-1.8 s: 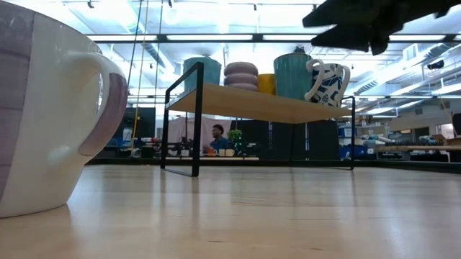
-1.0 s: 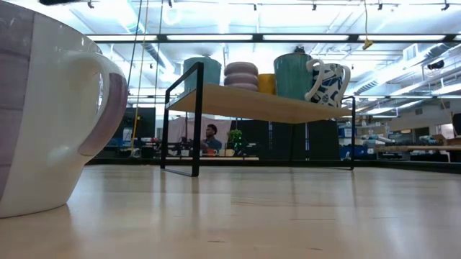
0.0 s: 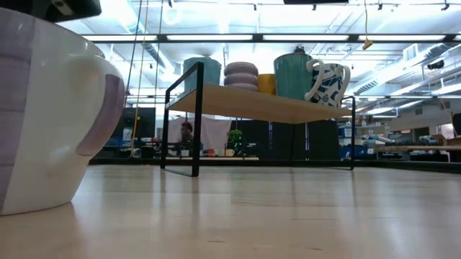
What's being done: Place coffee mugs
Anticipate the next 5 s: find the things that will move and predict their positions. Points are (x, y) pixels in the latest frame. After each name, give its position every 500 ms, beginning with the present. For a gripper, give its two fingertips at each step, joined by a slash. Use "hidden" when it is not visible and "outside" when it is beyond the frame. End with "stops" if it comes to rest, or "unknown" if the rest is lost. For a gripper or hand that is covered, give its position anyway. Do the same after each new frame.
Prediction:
purple and white mug: (44, 112) (52, 117) (101, 58) (203, 38) (258, 38) (262, 52) (268, 50) (272, 47) (259, 60) (256, 70) (259, 71)
robot's left gripper: (9, 55)/outside (10, 70)/outside outside outside (242, 23)/(241, 23) (252, 44)/(251, 44) (254, 41)/(253, 41) (259, 37)/(259, 37) (249, 49)/(249, 48) (246, 62)/(244, 62) (252, 63)/(248, 63)
robot's right gripper: outside/(284, 2) outside/(285, 4) outside/(299, 9) (316, 16)/(324, 39) (335, 13)/(342, 40) (336, 17)/(343, 35) (339, 8)/(346, 25) outside/(351, 17) outside/(354, 11) outside/(354, 9) outside/(353, 8)

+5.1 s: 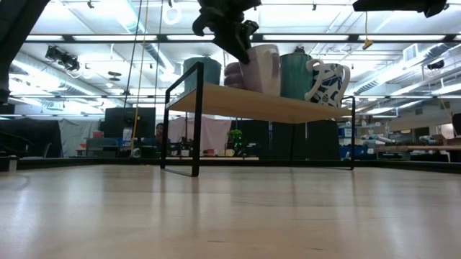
robot's left gripper: (252, 63)/(248, 63) (258, 59)/(255, 60) (260, 58)/(257, 59) (262, 54)/(259, 56) (250, 25)/(248, 26) outside outside outside outside outside outside
robot's right gripper: outside/(353, 8) outside/(353, 8) outside/(353, 8) outside/(353, 8) outside/(355, 8) (336, 17)/(344, 24) (313, 18)/(323, 19) (289, 27)/(299, 28) (276, 30)/(285, 35) stops

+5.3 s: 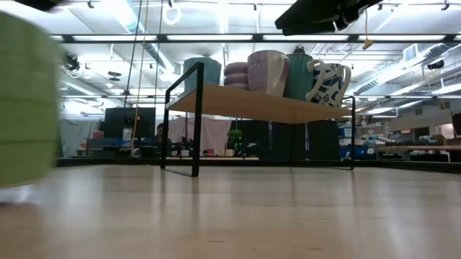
green and white mug: (6, 99) (83, 112) (161, 125) (183, 127) (193, 133) (193, 133) (193, 133) (195, 133) (224, 96) (247, 52) (240, 31)
robot's left gripper: outside (136, 92)/(135, 91) (177, 104)/(177, 102) (188, 103)/(188, 100) (209, 97)/(208, 80) (170, 67)/(150, 63) (168, 82)/(144, 89) (183, 100)/(158, 106) (179, 109)/(174, 110) (234, 28)/(233, 27) (229, 5)/(229, 3)
robot's right gripper: (276, 27)/(283, 34) (288, 29)/(292, 36) (310, 6)/(311, 23) outside/(325, 12) outside/(328, 18) outside/(328, 19) outside/(328, 19) outside/(328, 19) (326, 5)/(327, 30) outside/(340, 13) outside/(349, 8)

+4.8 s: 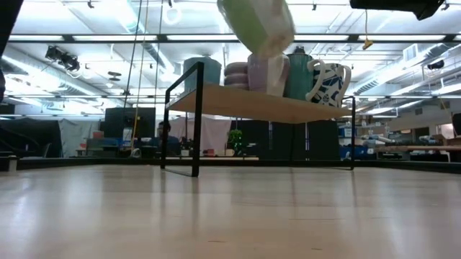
green and white mug: (256, 18) (216, 50) (217, 57) (218, 59) (221, 61) (225, 62) stops
robot's left gripper: outside (217, 32)/(217, 31) (218, 43)/(218, 42) (222, 46)/(222, 45) (222, 47)/(222, 44) (224, 48)/(226, 42) (224, 48)/(226, 43) (227, 47)/(229, 42) (226, 48)/(229, 39) (231, 36)/(234, 27) outside
robot's right gripper: outside/(350, 5) outside/(343, 12) outside/(343, 13) outside/(343, 13) outside/(343, 13) outside/(343, 13) outside/(343, 13) outside/(343, 13) outside/(342, 13) outside/(341, 14) outside/(351, 18)

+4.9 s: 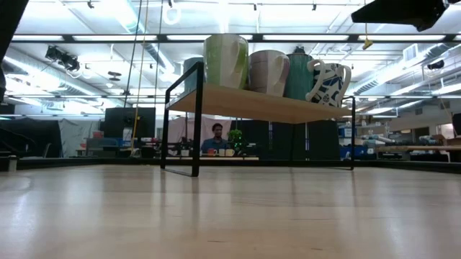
robot's left gripper: outside outside outside outside (156, 22)/(147, 12) (127, 39)/(117, 30) (114, 58)/(104, 51) (103, 59)/(93, 52) (102, 47)/(97, 44) (100, 45)/(100, 45) (97, 40)/(97, 40)
robot's right gripper: outside/(351, 20) (354, 14)/(352, 30) (357, 27)/(355, 41) (362, 18)/(359, 32) (370, 3)/(367, 17) (378, 1)/(375, 15) (376, 11)/(377, 24) (377, 2)/(374, 19) outside/(383, 3) outside/(379, 2) (371, 7)/(363, 22)

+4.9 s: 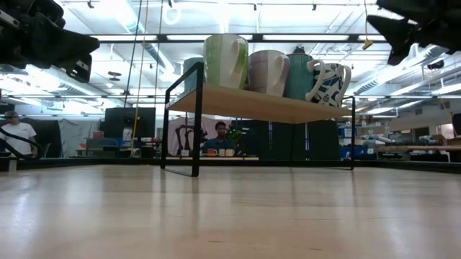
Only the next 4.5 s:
robot's left gripper: (98, 41)/(98, 41) (97, 40)/(97, 40) (96, 45)/(96, 45) (98, 46)/(98, 46) (110, 51)/(108, 49) stops
robot's right gripper: (376, 1)/(366, 17) (364, 13)/(356, 27) (363, 20)/(354, 34) (363, 29)/(353, 43) stops

